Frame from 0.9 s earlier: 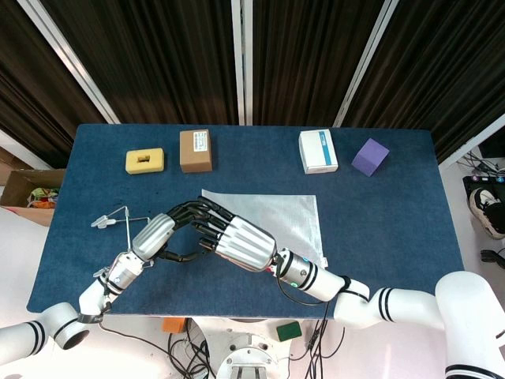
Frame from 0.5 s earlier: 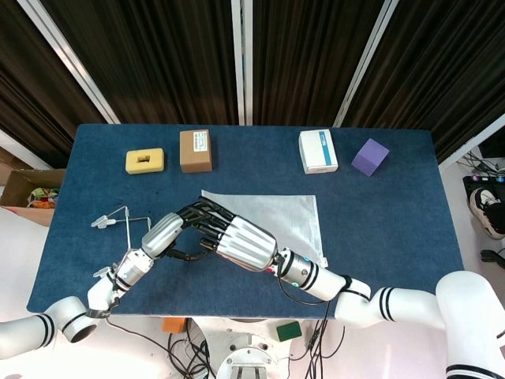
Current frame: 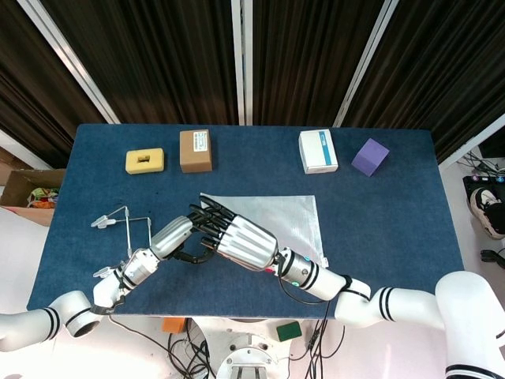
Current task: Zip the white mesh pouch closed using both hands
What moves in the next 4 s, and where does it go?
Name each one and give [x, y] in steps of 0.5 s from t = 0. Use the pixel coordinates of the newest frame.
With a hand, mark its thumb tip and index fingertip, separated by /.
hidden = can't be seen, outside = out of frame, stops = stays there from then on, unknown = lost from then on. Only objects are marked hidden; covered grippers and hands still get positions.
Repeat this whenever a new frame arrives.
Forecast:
white mesh pouch with red zipper: [263, 227] [262, 230] [257, 232] [252, 232] [246, 227] [245, 223] [243, 220] [243, 223] [229, 233]
left robot hand: [213, 249]/[220, 231] [214, 247]/[218, 231] [209, 245]/[213, 231] [202, 239]/[205, 230] [191, 225]/[192, 218] [178, 217]/[179, 210] [173, 216]/[174, 209] [173, 216]/[178, 208] [158, 231]/[160, 187]
right robot hand: [210, 246]/[201, 240] [211, 246]/[202, 238] [215, 249]/[209, 241] [220, 252]/[215, 247] [234, 258]/[230, 252] [288, 264]/[283, 258] [320, 268]/[316, 260] [330, 272]/[314, 253] [342, 262]/[321, 219]

